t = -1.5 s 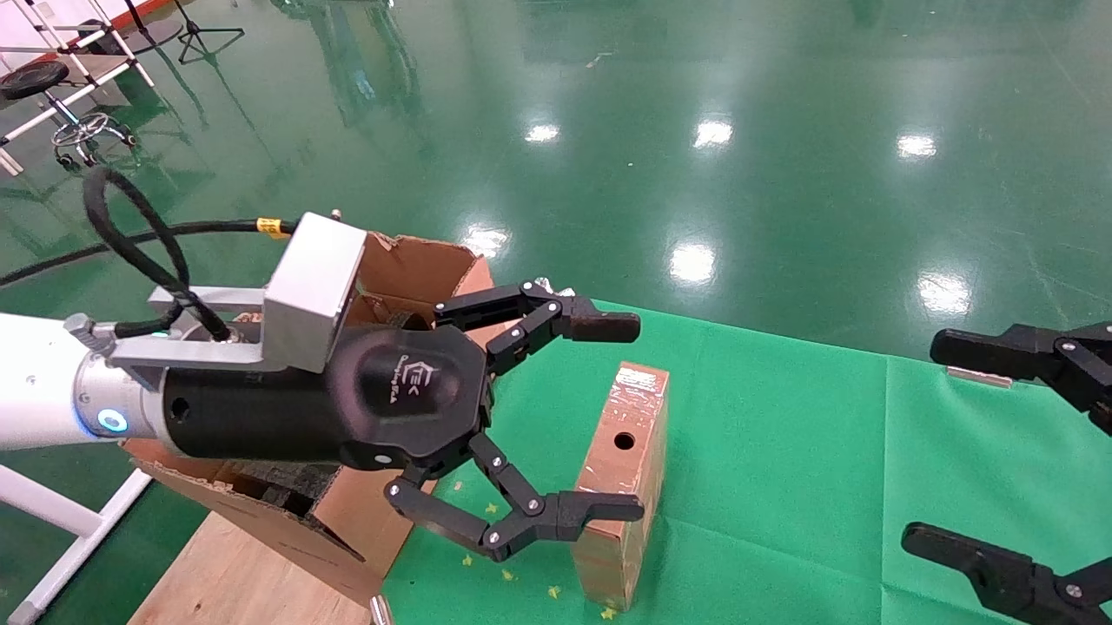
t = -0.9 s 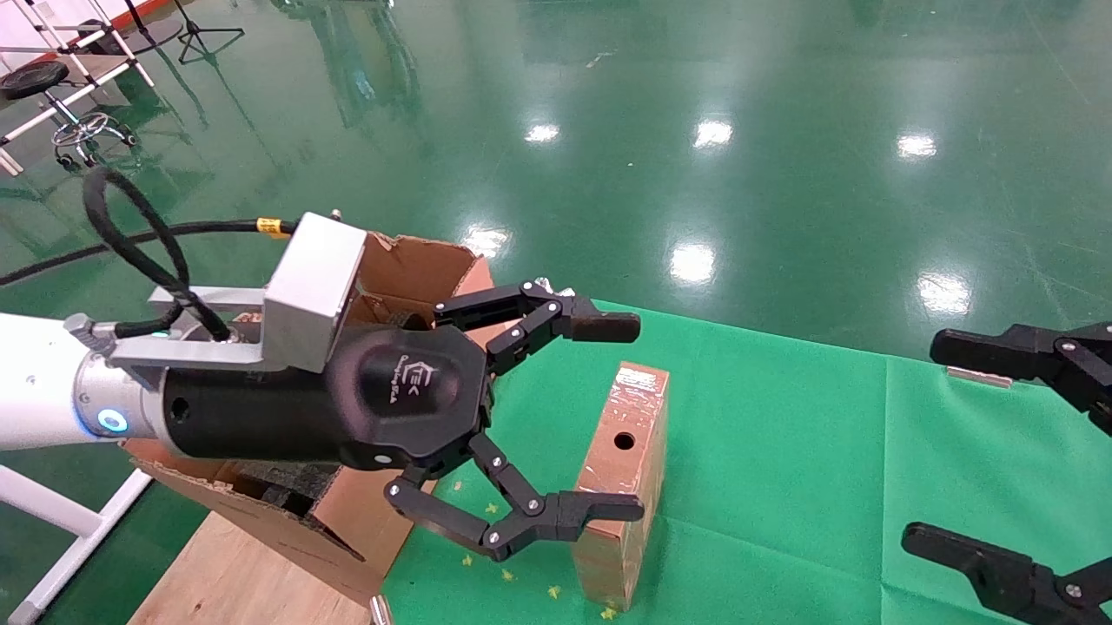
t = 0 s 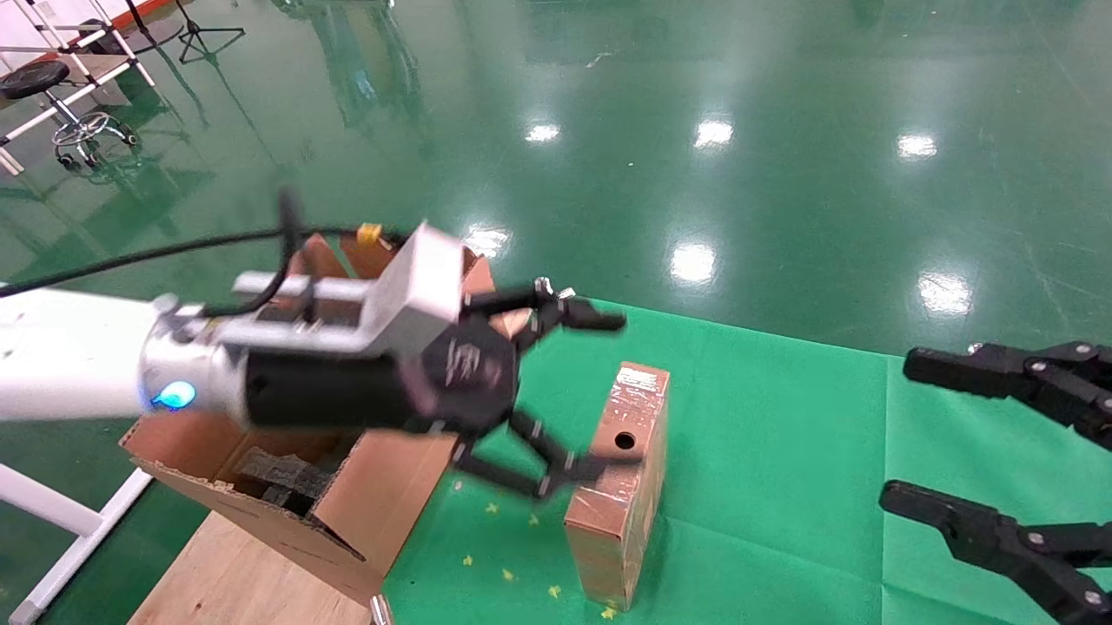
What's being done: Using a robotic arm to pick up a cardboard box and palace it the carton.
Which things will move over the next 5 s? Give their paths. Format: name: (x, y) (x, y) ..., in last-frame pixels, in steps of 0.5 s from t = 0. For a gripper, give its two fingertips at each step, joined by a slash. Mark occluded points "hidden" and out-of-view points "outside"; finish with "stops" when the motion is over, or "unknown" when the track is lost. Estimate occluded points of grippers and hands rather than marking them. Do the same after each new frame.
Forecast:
small taped cardboard box: (620, 484) (620, 484) (620, 484) (620, 484) (624, 486) (619, 484) (619, 484) (618, 484) (613, 483) (594, 433) (502, 326)
robot's left gripper: (637, 426)/(622, 319) (684, 327)/(647, 254) (684, 380)/(643, 313) (667, 415)/(611, 361) (684, 410)/(618, 363) (683, 447)/(617, 397) (675, 463)/(614, 409) (674, 454)/(614, 400) (672, 454)/(618, 407) (653, 405)/(621, 378) (520, 161)/(505, 153)
robot's right gripper: (1101, 594)/outside (1076, 533)/(1085, 465) (1073, 505)/(1076, 488) (1074, 502)/(1075, 491) (1074, 502)/(1075, 491) (1074, 502)/(1075, 491) (1074, 502)/(1075, 491) (1074, 502)/(1076, 490) (1075, 525)/(1082, 471) (1095, 582)/(1110, 437) outside

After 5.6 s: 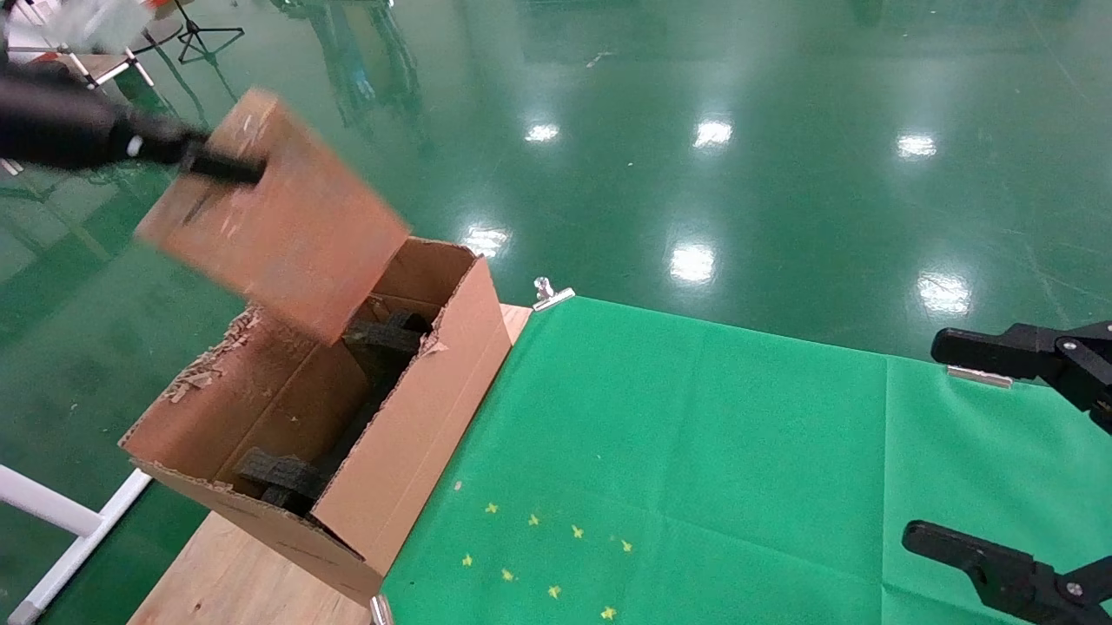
small taped cardboard box: (275, 215) (247, 319) (261, 351) (276, 383) (289, 408) (296, 414) (298, 414) (308, 419) (323, 427) (337, 435) (342, 437)
robot's left gripper: (284, 175)/(273, 167) (260, 268)/(250, 260) (264, 297)/(254, 290) (279, 336)/(269, 329) (295, 382)/(286, 375) (307, 391)/(298, 385) (309, 394)/(296, 385) (314, 394)/(286, 376) (330, 355)/(289, 331) (339, 303)/(295, 281) (366, 301)/(325, 276)

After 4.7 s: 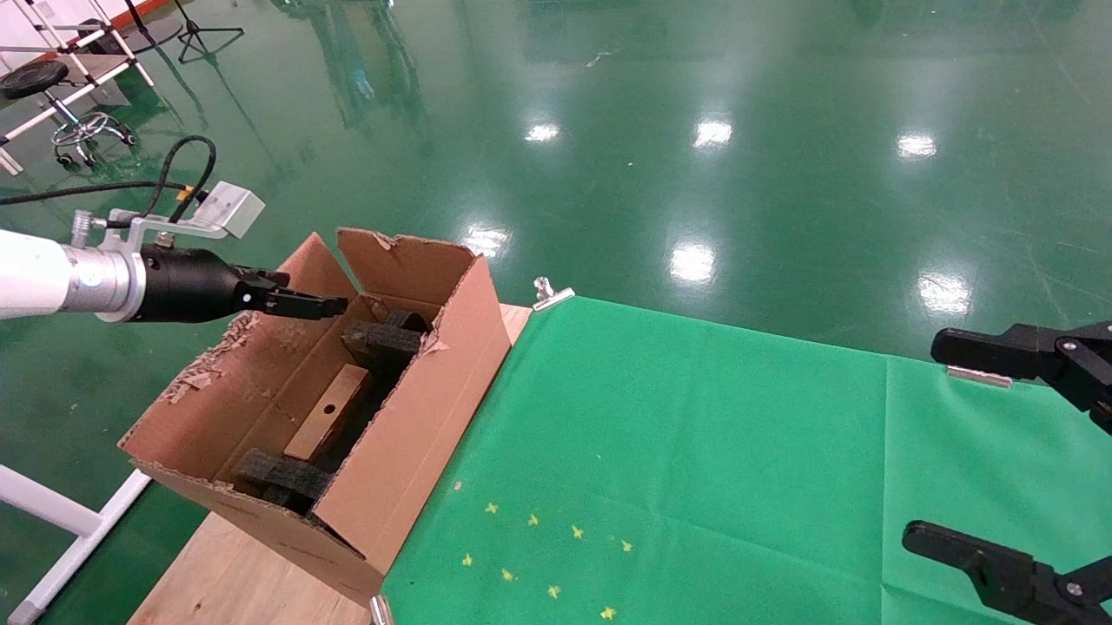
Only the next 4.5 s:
robot's left gripper: (340, 302)/(295, 279) (394, 300)/(355, 273) (482, 305)/(450, 265) (555, 333)/(531, 269) (609, 418)/(599, 303) (623, 522)/(628, 353) (622, 507)/(625, 346) (621, 501)/(624, 342) stops

